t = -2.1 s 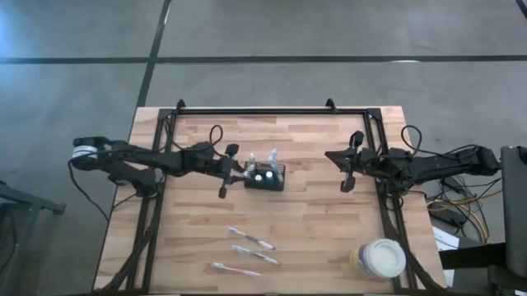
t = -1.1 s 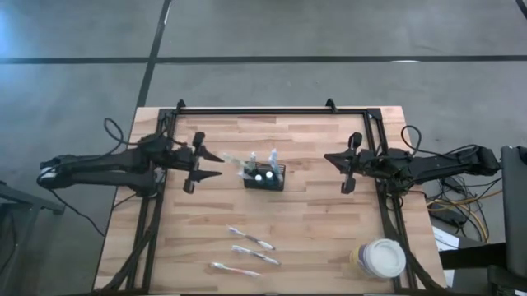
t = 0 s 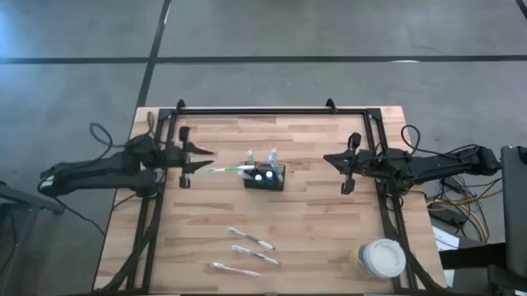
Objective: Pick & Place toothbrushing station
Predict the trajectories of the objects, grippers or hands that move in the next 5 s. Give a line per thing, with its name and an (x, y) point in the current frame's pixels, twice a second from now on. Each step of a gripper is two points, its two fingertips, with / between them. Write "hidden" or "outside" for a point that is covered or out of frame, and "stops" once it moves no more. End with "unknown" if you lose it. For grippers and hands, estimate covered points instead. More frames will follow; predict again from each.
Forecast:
green toothbrush: (232, 169) (232, 169) (232, 169) (232, 169) (232, 169) (231, 169) (231, 168) (233, 166) (235, 162) (240, 161) (246, 163)
robot's left gripper: (212, 151)/(212, 158) (209, 156)/(210, 170) (211, 161)/(212, 176) (211, 162)/(213, 176) (213, 164)/(214, 175) (214, 165)/(215, 173) (215, 168)/(215, 170) (216, 163)/(216, 163) (222, 157)/(222, 157) (227, 152)/(227, 152) (237, 153)/(237, 153)

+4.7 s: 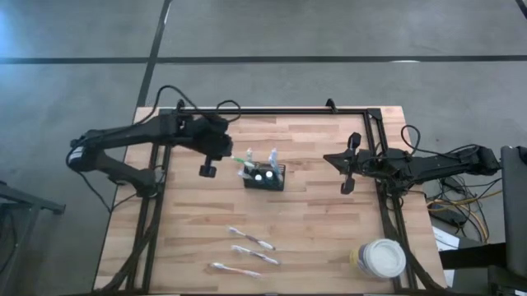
green toothbrush: (242, 161) (249, 164) (251, 169) (251, 169) (250, 169) (247, 168) stops
robot's left gripper: (231, 153)/(231, 153) (241, 155)/(241, 155) (248, 162)/(248, 163) (249, 163)/(248, 164) (251, 160)/(247, 168) (244, 145)/(239, 159) (222, 142)/(221, 143) (207, 158)/(207, 158) (210, 164)/(210, 164) stops
robot's right gripper: (323, 157)/(323, 157) (323, 157)/(323, 157) (323, 157)/(323, 157) (323, 157)/(323, 157) (323, 157)/(323, 157) (323, 157)/(323, 157) (323, 157)/(323, 157) (323, 158)/(323, 158) (322, 159)/(322, 159) (298, 172)/(298, 172) (261, 204)/(261, 204)

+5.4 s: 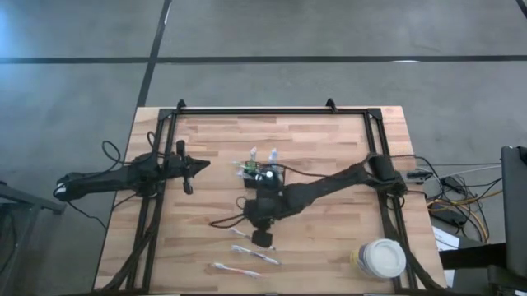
purple toothbrush: (252, 238) (252, 238) (253, 240) (253, 238) (256, 219) (260, 190) (288, 169) (327, 163) (343, 162) (342, 166) (342, 167)
robot's right gripper: (252, 225)/(252, 224) (242, 245)/(244, 236) (247, 244)/(250, 235) (249, 240)/(249, 236) (245, 231)/(245, 231) (254, 193)/(254, 193) (304, 161)/(304, 161) (335, 160)/(335, 160) (344, 164)/(344, 164) stops

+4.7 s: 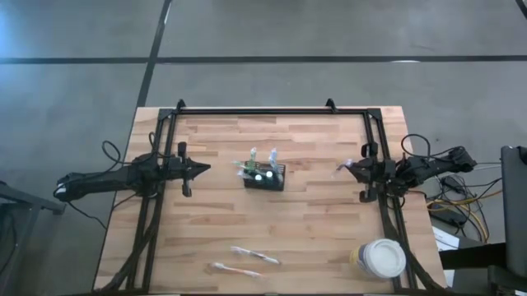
purple toothbrush: (342, 167) (341, 167) (344, 164) (332, 161) (293, 168) (278, 171) (274, 171) (271, 172) stops
robot's right gripper: (345, 166)/(345, 165) (343, 167)/(343, 167) (348, 163)/(348, 163) (341, 159)/(341, 159) (293, 165)/(293, 164) (280, 166)/(280, 166) (276, 168)/(276, 168) (273, 171)/(273, 171) stops

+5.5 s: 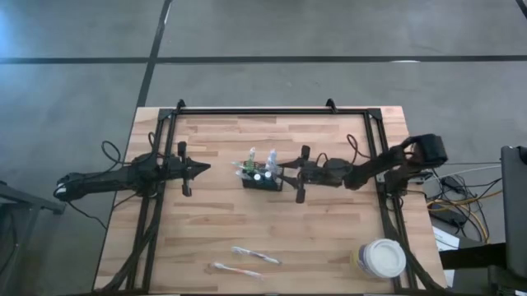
gray and white toothbrush: (256, 255) (256, 255) (256, 255) (256, 255) (256, 255) (256, 255) hidden hidden (273, 201) (312, 173) (335, 173)
robot's right gripper: (275, 175)/(277, 166) (275, 192)/(275, 185) (276, 215)/(276, 214) (259, 251)/(259, 245) (249, 262)/(250, 248) (255, 259)/(257, 247) (260, 249)/(260, 249) (257, 230)/(257, 230) (273, 202)/(273, 202) (315, 176)/(315, 176) (332, 173)/(332, 172)

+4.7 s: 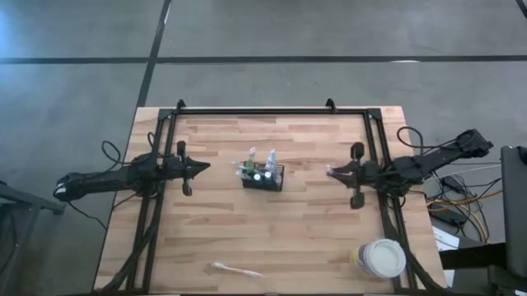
gray and white toothbrush: (329, 171) (339, 173) (348, 175) (351, 174) (347, 169) (319, 166) (290, 164) (281, 166) (273, 169) (271, 171) (269, 173)
robot's right gripper: (326, 173)/(326, 173) (333, 176)/(333, 176) (341, 177)/(341, 177) (345, 176)/(345, 176) (340, 172)/(340, 172) (301, 164)/(301, 164) (286, 164)/(286, 164) (275, 167)/(275, 167) (270, 168)/(270, 167) (270, 171)/(270, 171) (270, 176)/(270, 175)

